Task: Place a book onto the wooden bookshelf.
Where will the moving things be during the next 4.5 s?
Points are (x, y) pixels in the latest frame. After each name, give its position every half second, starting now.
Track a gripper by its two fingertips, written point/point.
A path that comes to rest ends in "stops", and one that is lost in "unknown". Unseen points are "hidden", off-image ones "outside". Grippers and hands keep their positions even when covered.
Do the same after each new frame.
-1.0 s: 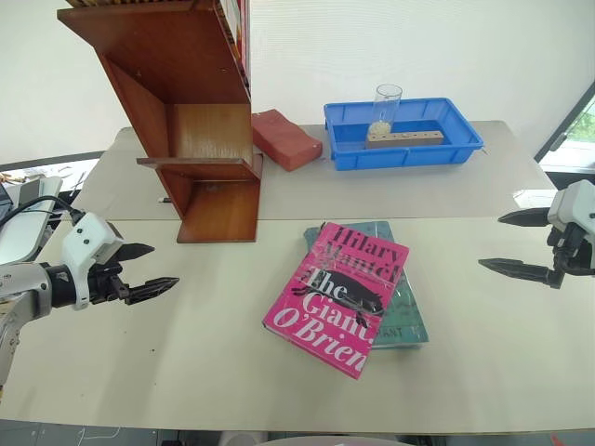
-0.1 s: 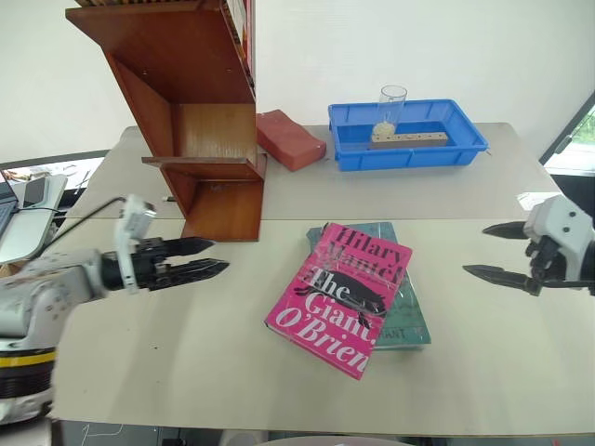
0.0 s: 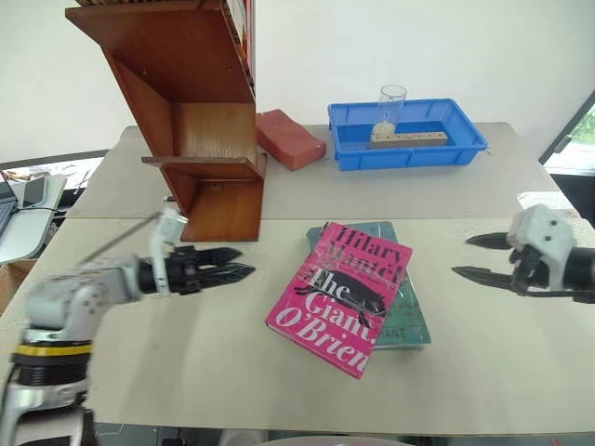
pink hardcover book: (340, 297) (340, 297) (323, 296) (339, 198) (355, 100) (218, 136) (200, 141) (200, 141) (203, 141) (207, 141)
left gripper: (243, 253)/(256, 269) (291, 278)/(295, 275) (307, 289)/(311, 282) (314, 202)/(323, 209) (321, 115)/(335, 136) (232, 128)/(237, 140) (221, 132)/(227, 144) (189, 128)/(208, 180) (175, 167)/(204, 215) (176, 224)/(201, 262)
right gripper: (465, 241)/(451, 269) (421, 282)/(419, 285) (374, 274)/(373, 277) (408, 244)/(407, 247) (443, 215)/(441, 217) (411, 152)/(409, 156) (404, 151)/(403, 154) (409, 162)/(408, 166) (419, 190)/(418, 193) (428, 206)/(427, 209)

